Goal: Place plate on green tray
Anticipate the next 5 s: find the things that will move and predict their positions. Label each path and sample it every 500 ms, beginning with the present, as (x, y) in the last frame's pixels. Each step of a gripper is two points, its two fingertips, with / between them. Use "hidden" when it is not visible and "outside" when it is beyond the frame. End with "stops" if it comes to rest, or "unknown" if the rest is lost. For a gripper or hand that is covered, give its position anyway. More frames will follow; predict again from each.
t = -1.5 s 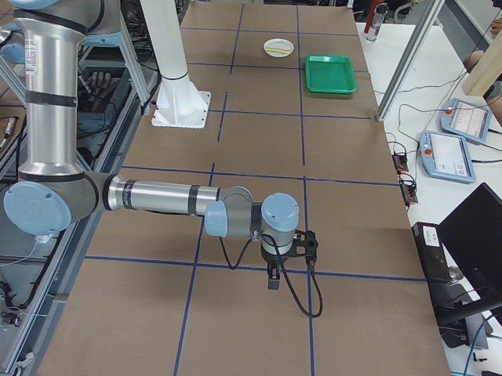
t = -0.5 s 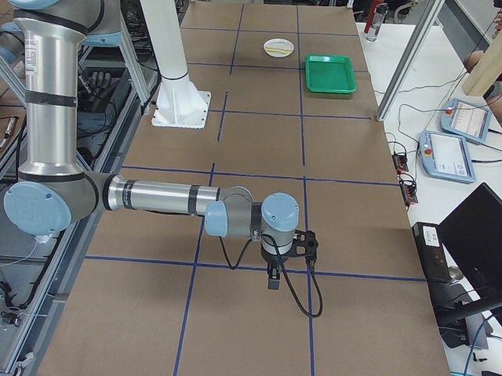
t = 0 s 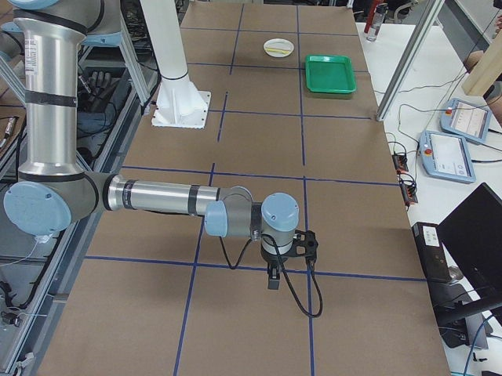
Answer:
robot's left gripper: (285, 7)/(285, 14) (282, 25)/(282, 32) (280, 34)/(279, 41) (280, 38)/(279, 45) (280, 39)/(278, 46) (279, 40)/(278, 47) (278, 43)/(277, 48) (277, 46)/(277, 47) (277, 45)/(277, 45) (273, 41)/(273, 41) (278, 40)/(278, 40)

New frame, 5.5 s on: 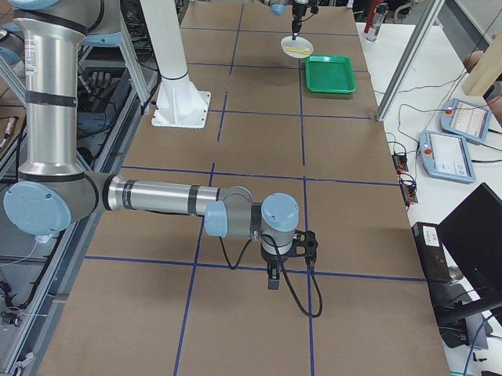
white plate with yellow cutlery: (296, 47) (315, 54) (325, 64) (327, 71) stops
robot's left gripper: (295, 45)/(296, 45) (310, 52)/(310, 52) (316, 65)/(316, 65) (315, 69)/(316, 69) (314, 68)/(316, 68) (313, 61)/(321, 62) (312, 48)/(319, 50) (314, 29)/(319, 33) (311, 15)/(312, 21) (302, 7)/(299, 14) outside/(291, 4)

